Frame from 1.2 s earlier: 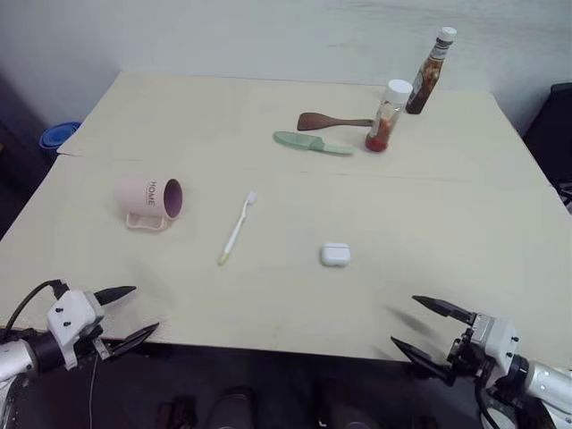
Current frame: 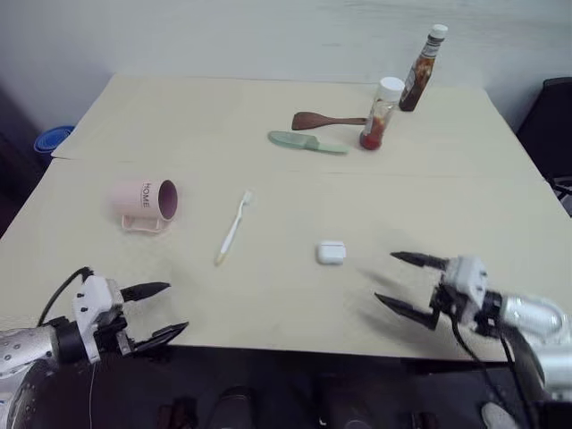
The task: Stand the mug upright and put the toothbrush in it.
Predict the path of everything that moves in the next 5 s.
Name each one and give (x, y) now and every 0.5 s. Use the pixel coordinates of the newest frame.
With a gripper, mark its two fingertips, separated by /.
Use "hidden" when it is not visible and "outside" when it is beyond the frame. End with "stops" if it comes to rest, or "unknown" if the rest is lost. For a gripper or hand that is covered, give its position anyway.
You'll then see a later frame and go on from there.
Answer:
white earbud case: (331, 253) (355, 248) (386, 244) (476, 257) (488, 270) (487, 271) (494, 275) (504, 280) (508, 281) (499, 273) (500, 273)
pink mug: (144, 202) (150, 200) (156, 198) (142, 203) (148, 200) (146, 200) (191, 190) (248, 177) (317, 186) (387, 245) (390, 250)
white toothbrush: (233, 228) (238, 225) (243, 223) (232, 226) (238, 225) (236, 225) (241, 224) (249, 223) (254, 221) (250, 220) (241, 218)
left gripper: (171, 285)/(189, 323) (211, 276)/(224, 320) (241, 266)/(252, 315) (238, 253)/(251, 300) (111, 265)/(140, 297) (115, 226)/(141, 259) (175, 210)/(194, 238) (239, 204)/(252, 224) (314, 216)/(321, 230) (372, 259)/(377, 282) (289, 232)/(296, 267)
right gripper: (390, 254)/(374, 293) (382, 233)/(371, 265) (386, 233)/(378, 256) (487, 237)/(462, 262) (389, 270)/(378, 313) (350, 273)/(340, 322) (364, 276)/(350, 323) (386, 282)/(368, 326) (417, 288)/(391, 327) (450, 284)/(413, 317) (443, 277)/(409, 313)

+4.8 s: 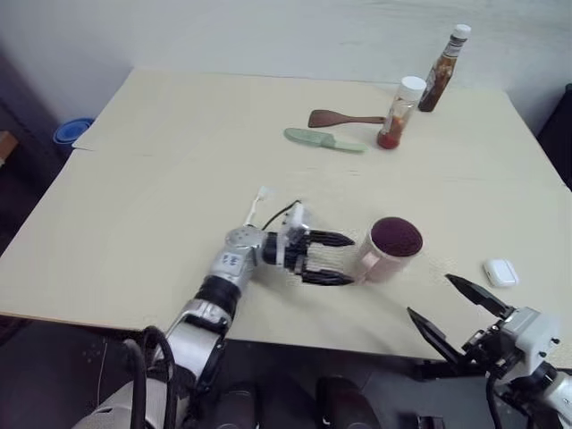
white earbud case: (500, 273) (500, 273) (505, 276) (507, 278) (511, 281) (502, 274) (511, 281) stops
pink mug: (390, 250) (391, 250) (395, 252) (398, 251) (402, 252) (393, 250) (402, 252) stops
white toothbrush: (249, 220) (229, 215) (232, 215) (241, 208) (309, 184) (448, 180) (442, 157) (428, 167) (437, 169) (438, 195) (436, 243)
left gripper: (356, 242)/(356, 281) (189, 216)/(207, 246) (218, 212)/(233, 226) (244, 207)/(250, 212) (306, 187)/(310, 193) (430, 192)/(438, 204) (429, 171)/(438, 180) (416, 178)/(425, 186) (425, 181)/(433, 189) (425, 201)/(433, 210) (450, 199)/(450, 233)
right gripper: (445, 274)/(407, 307) (440, 281)/(412, 322) (449, 262)/(417, 302) (457, 268)/(420, 307) (501, 293)/(452, 325) (537, 317)/(477, 340) (493, 313)/(442, 340) (464, 290)/(417, 322) (467, 293)/(418, 323) (480, 296)/(425, 324) (475, 276)/(424, 306)

